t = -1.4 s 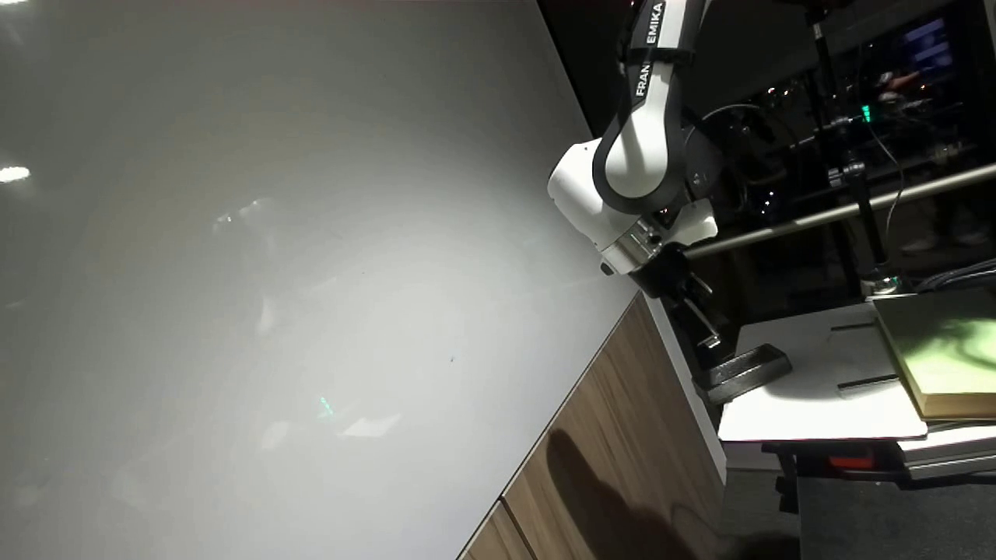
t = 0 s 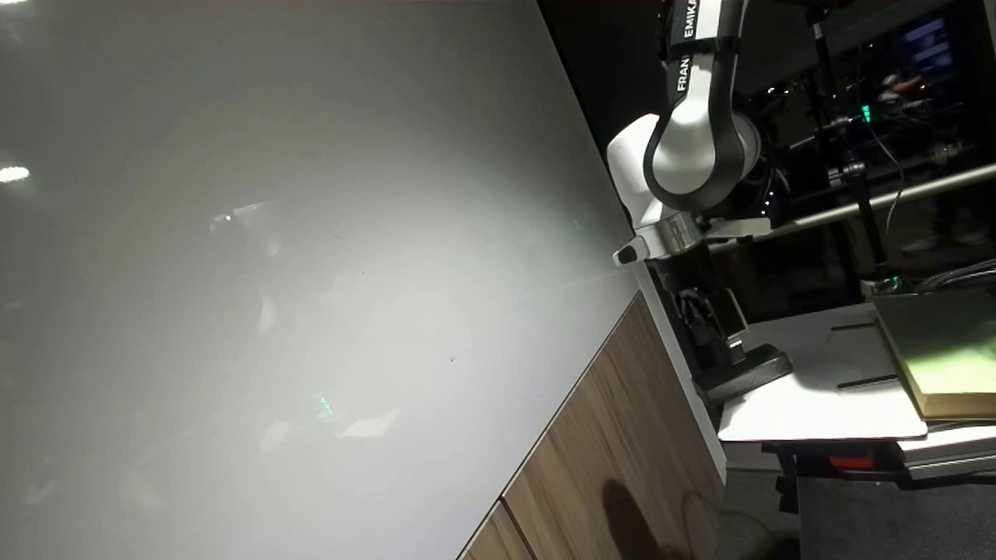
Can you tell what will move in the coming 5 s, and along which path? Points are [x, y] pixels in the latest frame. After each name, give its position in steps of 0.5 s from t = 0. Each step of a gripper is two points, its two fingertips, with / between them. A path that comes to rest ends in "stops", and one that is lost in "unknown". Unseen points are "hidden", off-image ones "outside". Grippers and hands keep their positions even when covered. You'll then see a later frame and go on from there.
black whiteboard eraser: [747, 373] [748, 375] [749, 377] [749, 379] [739, 374] [730, 351] [741, 345] [737, 343] [748, 349] stops
gripper: [708, 348]/[738, 363] [721, 355]/[754, 370] [734, 361]/[769, 375] [742, 372]/[769, 383] [732, 372]/[752, 383] [724, 332]/[738, 348] [741, 335]/[752, 353] [736, 333]/[739, 351] [755, 341]/[757, 362] stops

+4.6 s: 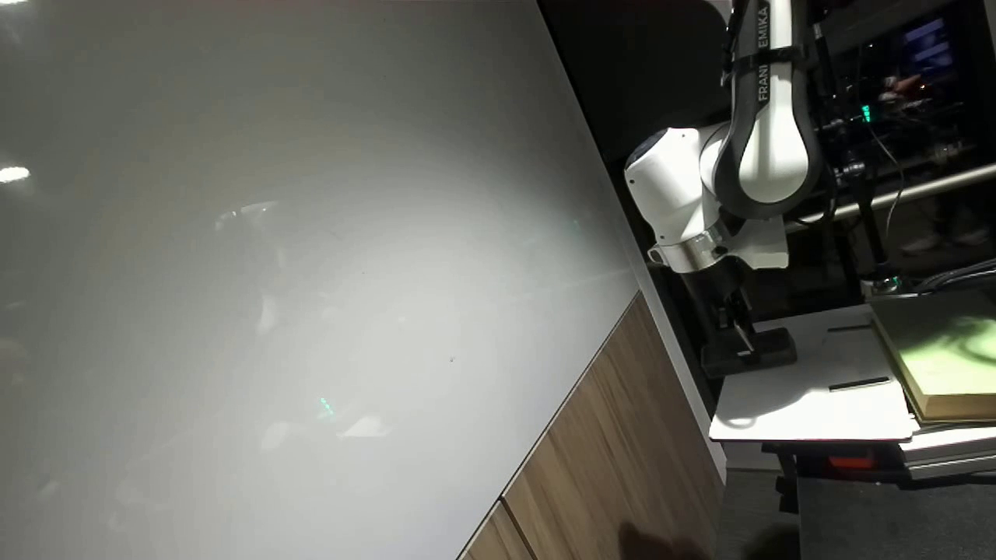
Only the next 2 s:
gripper: [753, 345]/[755, 366] [756, 347]/[755, 367] [759, 344]/[757, 371] [754, 335]/[750, 370] [722, 304]/[720, 333]

